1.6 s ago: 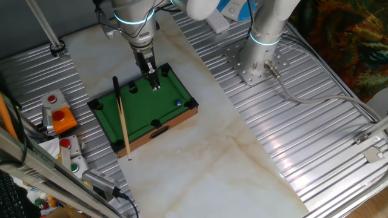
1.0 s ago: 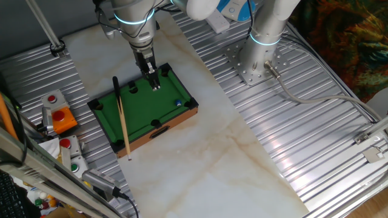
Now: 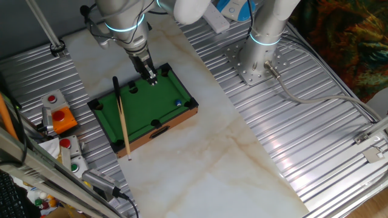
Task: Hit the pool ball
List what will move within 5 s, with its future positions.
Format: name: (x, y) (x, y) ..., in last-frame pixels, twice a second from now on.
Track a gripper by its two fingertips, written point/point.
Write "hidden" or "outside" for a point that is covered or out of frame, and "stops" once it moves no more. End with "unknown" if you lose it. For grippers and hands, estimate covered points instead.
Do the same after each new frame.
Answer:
gripper: (154, 86)/(145, 75) (150, 81)/(150, 80) (150, 81)/(150, 81) (150, 81)/(150, 81) (149, 81)/(149, 81) (128, 76)/(128, 76) (110, 72)/(110, 72) (106, 76)/(106, 76) (104, 84)/(104, 84) (104, 86)/(104, 86) (106, 85)/(100, 87)

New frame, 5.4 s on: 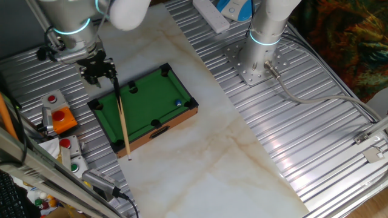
wooden cue stick with black handle: (122, 117) (122, 117) (122, 117) (122, 117) (122, 116) (126, 108) (123, 97) (120, 91) (118, 84) (118, 88) (122, 92)
gripper: (112, 83)/(102, 86) (118, 81)/(106, 86) (122, 82)/(108, 88) (122, 84)/(108, 89) (118, 86)/(111, 88) (112, 81)/(108, 83) (104, 71)/(101, 73) (99, 70)/(96, 73) (85, 70)/(83, 74) (84, 76)/(82, 79) (86, 81)/(84, 85)

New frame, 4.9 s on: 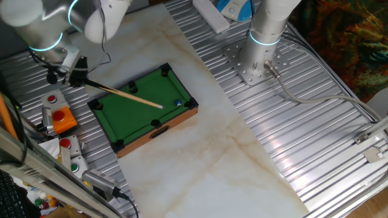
wooden cue stick with black handle: (121, 93) (123, 87) (122, 87) (121, 89) (121, 90) (121, 90) (122, 90) (124, 90) (132, 90) (140, 90) (140, 90)
blue pool ball: (178, 103) (178, 103) (178, 103) (178, 103) (178, 103) (178, 103) (178, 103) (179, 103) (183, 103) (187, 104) hidden
gripper: (86, 81)/(84, 85) (86, 80)/(85, 83) (85, 80)/(84, 83) (85, 80)/(84, 83) (86, 79)/(84, 83) (85, 80)/(84, 84) (86, 80)/(85, 84) (86, 80)/(85, 84) (89, 82)/(88, 86) (105, 80)/(103, 84) (102, 83)/(101, 86)

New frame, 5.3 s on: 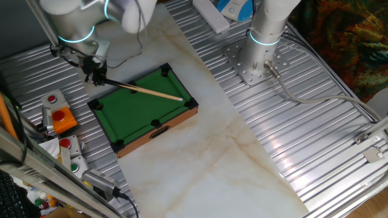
wooden cue stick with black handle: (140, 90) (138, 90) (126, 88) (119, 91) (115, 94) (109, 108) (111, 116) (122, 114) stops
gripper: (104, 81)/(103, 84) (102, 81)/(101, 85) (90, 78)/(88, 81) (88, 73)/(86, 77) (88, 74)/(85, 77) (91, 81)/(87, 83) (100, 84)/(96, 86) (106, 85)/(102, 87) (109, 85)/(105, 88) (109, 85)/(103, 89) (112, 81)/(98, 88)

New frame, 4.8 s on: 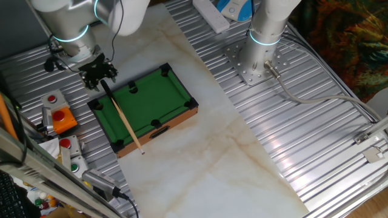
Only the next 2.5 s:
gripper: (112, 83)/(100, 90) (111, 78)/(96, 83) (119, 78)/(104, 77) (138, 83)/(126, 76) (149, 91)/(144, 84) (152, 93)/(148, 86)

